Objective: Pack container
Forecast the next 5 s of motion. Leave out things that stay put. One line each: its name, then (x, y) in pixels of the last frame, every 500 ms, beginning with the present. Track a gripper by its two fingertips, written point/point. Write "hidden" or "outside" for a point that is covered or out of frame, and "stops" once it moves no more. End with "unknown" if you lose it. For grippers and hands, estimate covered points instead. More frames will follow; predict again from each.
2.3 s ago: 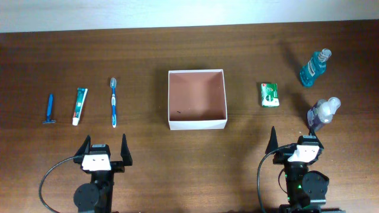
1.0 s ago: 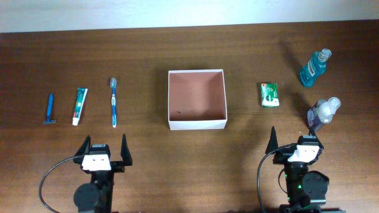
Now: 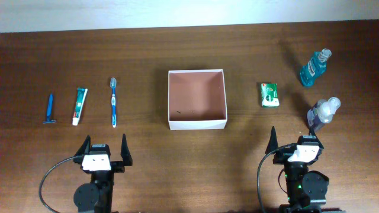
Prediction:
robot's left gripper: (90, 137)/(122, 135) (90, 137)/(122, 135) (90, 137)/(122, 135) (90, 137)/(122, 135) (91, 129)/(126, 131) (69, 122)/(109, 124) (68, 92)/(104, 89) (90, 99)/(118, 94) (99, 110)/(125, 104) (102, 107)/(126, 102) (102, 103)/(126, 98)

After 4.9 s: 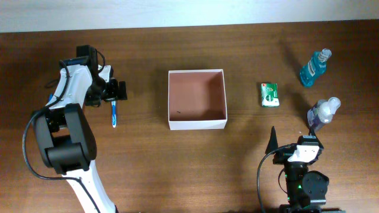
blue and white toothbrush: (114, 102) (114, 102) (114, 102) (114, 102) (114, 102) (114, 102) (114, 102) (114, 102) (112, 102) (111, 102) (113, 85)
robot's left gripper: (102, 103)/(126, 99) (102, 107)/(127, 103) (103, 109)/(128, 106) (104, 107)/(128, 104) (104, 108)/(128, 105) (104, 109)/(128, 106) (109, 111)/(122, 109) (106, 114)/(121, 112) (110, 114)/(117, 113) (113, 115)/(114, 115) (112, 94)/(113, 94)

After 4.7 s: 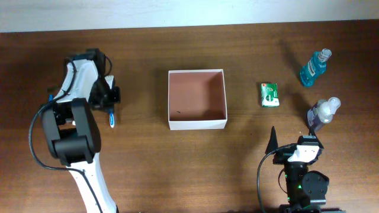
blue and white toothbrush: (111, 102) (124, 81) (172, 86) (176, 86) (178, 85) (183, 91) (184, 93) (185, 96) stops
robot's left gripper: (112, 113)/(113, 113) (126, 88)/(127, 88) (172, 95)/(173, 95) (175, 95)/(175, 95) (176, 94)/(177, 94) (180, 99)/(181, 99) (180, 101)/(180, 101) (181, 102)/(182, 103) stops

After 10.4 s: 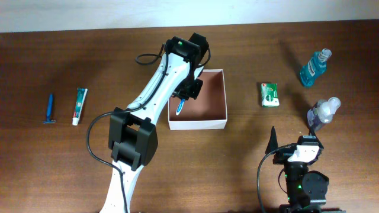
blue and white toothbrush: (188, 92) (188, 92) (188, 99) stops
robot's left gripper: (184, 98)/(185, 98) (184, 98)/(185, 98) (183, 105)/(184, 106) (181, 109)/(182, 109) (183, 105)/(185, 105) (185, 97)/(188, 98) (170, 68)/(198, 76) (104, 62)/(133, 60) (84, 79)/(112, 77) (70, 98)/(97, 96) (64, 101)/(90, 99)

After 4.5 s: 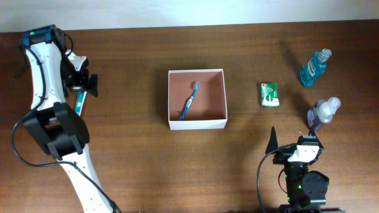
robot's left gripper: (70, 98)/(97, 96) (64, 101)/(90, 99) (59, 100)/(87, 98) (59, 99)/(86, 97) (59, 98)/(86, 97) (66, 112)/(92, 110) (69, 112)/(94, 109) (68, 112)/(93, 109) (71, 114)/(96, 111) stops

